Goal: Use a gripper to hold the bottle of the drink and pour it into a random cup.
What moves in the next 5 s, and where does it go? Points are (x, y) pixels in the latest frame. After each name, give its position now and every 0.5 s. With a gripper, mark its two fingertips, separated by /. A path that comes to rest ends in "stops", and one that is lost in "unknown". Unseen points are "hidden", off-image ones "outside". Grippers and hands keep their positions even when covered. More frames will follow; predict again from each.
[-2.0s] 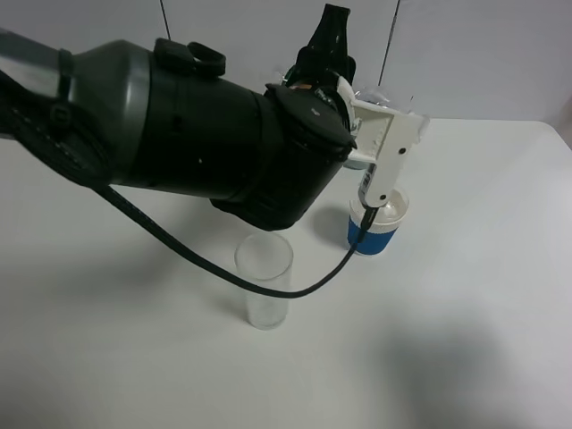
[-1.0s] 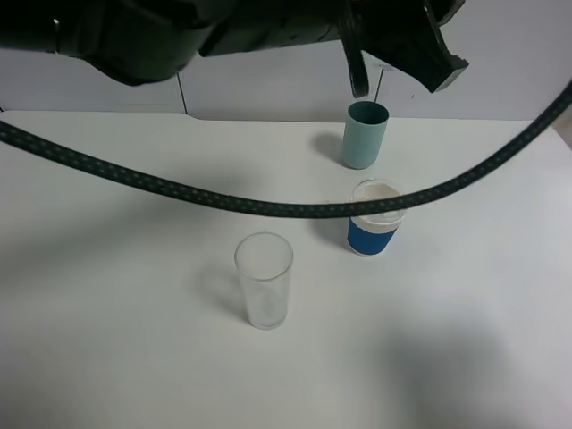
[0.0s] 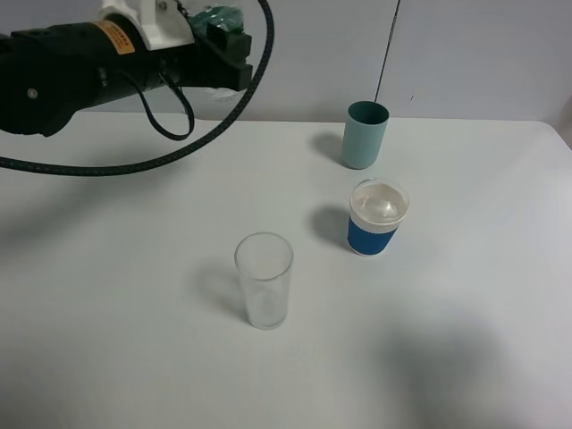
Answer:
clear plastic bottle with green label: (216, 24) (183, 66) (205, 115) (209, 150) (212, 165) (213, 172) (214, 178) (214, 180) (214, 182) stops
black two-finger gripper: (251, 70)/(231, 31) (214, 90)/(191, 67) (233, 140)/(213, 118) (235, 171)/(215, 149) (237, 186)/(217, 163) (237, 194)/(218, 170) (239, 199)/(219, 174) (244, 199)/(221, 170) (249, 199)/(222, 166) (248, 197)/(216, 162) (220, 185)/(172, 152)

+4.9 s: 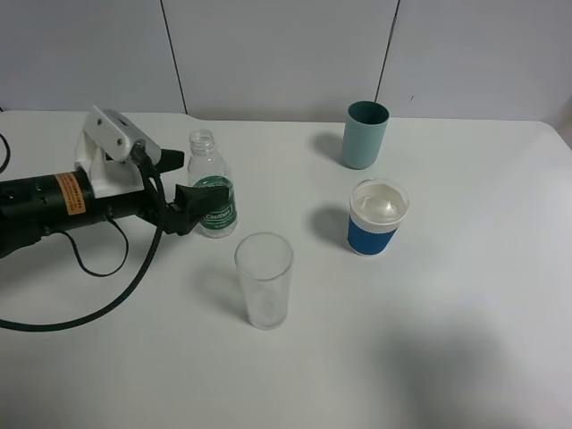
black two-finger gripper: (229, 192)/(184, 158) (174, 145)/(110, 121) (35, 64)/(0, 49) outside outside outside outside outside outside outside outside

